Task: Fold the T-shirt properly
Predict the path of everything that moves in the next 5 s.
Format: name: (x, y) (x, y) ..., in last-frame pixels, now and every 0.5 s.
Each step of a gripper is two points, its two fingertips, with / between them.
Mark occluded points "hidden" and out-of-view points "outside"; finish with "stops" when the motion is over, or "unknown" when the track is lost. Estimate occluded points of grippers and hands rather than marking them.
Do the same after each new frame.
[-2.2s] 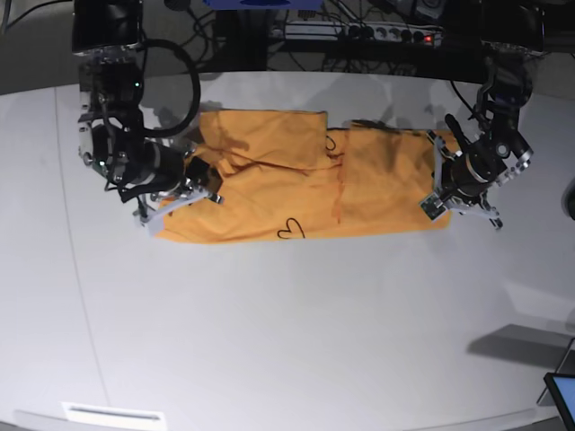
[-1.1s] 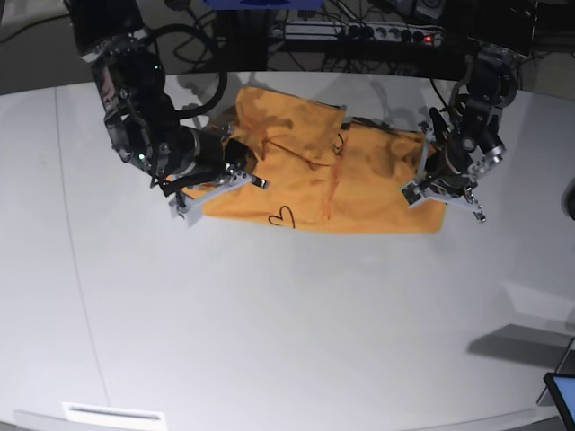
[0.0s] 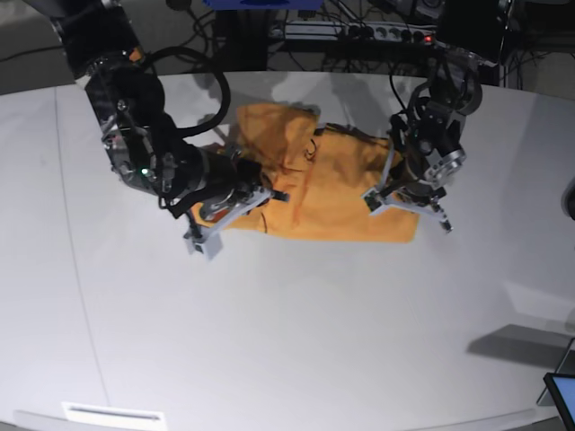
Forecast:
orange T-shirt: (310, 181) (304, 182) (292, 174) (295, 170) (297, 166) (298, 166) (298, 166) (300, 165) (305, 163) stops
robot's left gripper: (397, 183)/(395, 180) (370, 182)/(369, 178) (375, 179)/(373, 175) (455, 215)/(452, 211) (471, 218)/(468, 215) (467, 214)/(465, 210) (476, 216)/(473, 213) (476, 221)/(473, 218) (476, 223)/(473, 219) (528, 252)/(527, 252) (563, 177)/(563, 177)
robot's right gripper: (268, 194)/(266, 194) (298, 200)/(296, 200) (306, 199)/(304, 199) (313, 187)/(311, 186) (338, 169)/(335, 168) (333, 168)/(330, 168) (330, 176)/(327, 176) (367, 188)/(335, 186) (356, 211)/(317, 204) (280, 188)/(278, 188) (272, 188)/(271, 188)

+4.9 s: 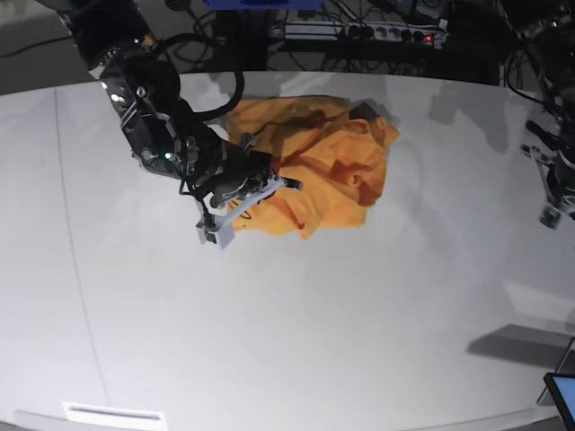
robot's left gripper: (560, 202)/(560, 202) outside (573, 125)/(573, 125) (573, 125)/(573, 125) (572, 116)/(572, 116) (561, 102)/(561, 102) (557, 99)/(557, 99) (556, 105)/(556, 105) (555, 107)/(555, 107) (552, 106)/(552, 105) (553, 110)/(552, 110)
robot's right gripper: (271, 190)/(270, 190) (271, 194)/(270, 194) (251, 170)/(251, 170) (281, 170)/(280, 170) (307, 181)/(306, 181) (326, 185)/(326, 185) (348, 211)/(348, 211) (371, 210)/(370, 210) (336, 231)/(336, 231) (282, 213)/(281, 212) (309, 204)/(309, 204)

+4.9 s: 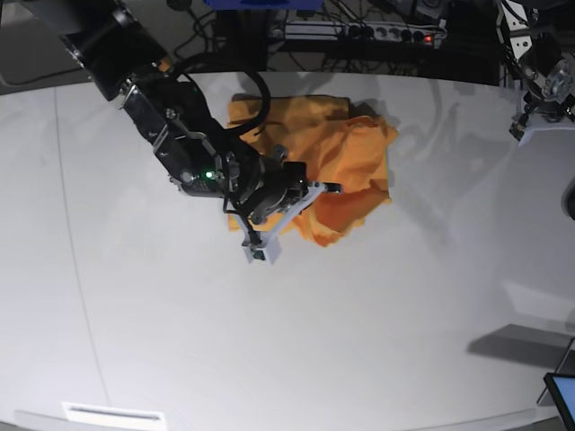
robot's left gripper: (552, 110)/(552, 110) (553, 110)/(552, 110) (550, 108)/(550, 108) (540, 111)/(540, 110) (523, 138)/(523, 138) (505, 152)/(505, 151) (506, 180)/(506, 180) (475, 208)/(474, 207) (476, 203)/(475, 203) stops
robot's right gripper: (307, 201)/(307, 201) (323, 201)/(323, 201) (326, 205)/(326, 205) (321, 195)/(321, 195) (299, 202)/(298, 202) (265, 212)/(265, 212) (273, 202)/(272, 202) (278, 184)/(277, 184) (259, 207)/(259, 207) (244, 190)/(244, 190) (273, 194)/(273, 194)

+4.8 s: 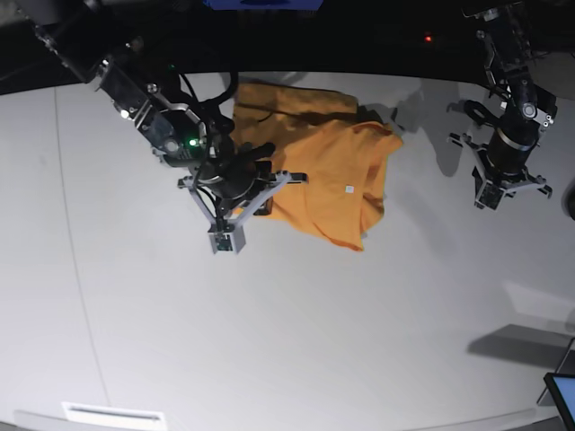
robot's left gripper: (478, 200)/(478, 200) (478, 200)/(478, 200) (478, 200)/(478, 200) (525, 211)/(524, 211) (573, 179)/(572, 178) (518, 204)/(518, 204) (497, 234)/(497, 234) (484, 167)/(483, 167) (490, 120)/(490, 120) (453, 38)/(453, 38) outside
robot's right gripper: (267, 208)/(267, 208) (269, 171)/(269, 171) (258, 160)/(258, 160) (200, 190)/(200, 190) (143, 151)/(142, 151) outside outside (1, 152)/(0, 151) (12, 103)/(12, 102) (66, 16)/(66, 16) outside

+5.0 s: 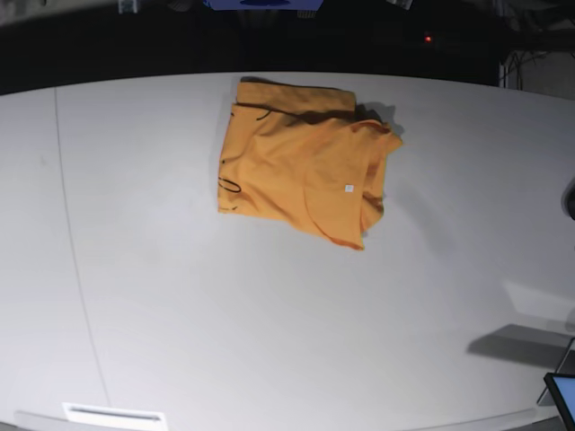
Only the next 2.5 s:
robot's left gripper: outside (319, 2)/(319, 2) (310, 14)/(310, 14) (309, 13)/(309, 13) (309, 22)/(309, 22) (303, 24)/(303, 24)
robot's right gripper: outside (169, 25)/(169, 25) (169, 11)/(168, 11) (172, 12)/(172, 12) stops

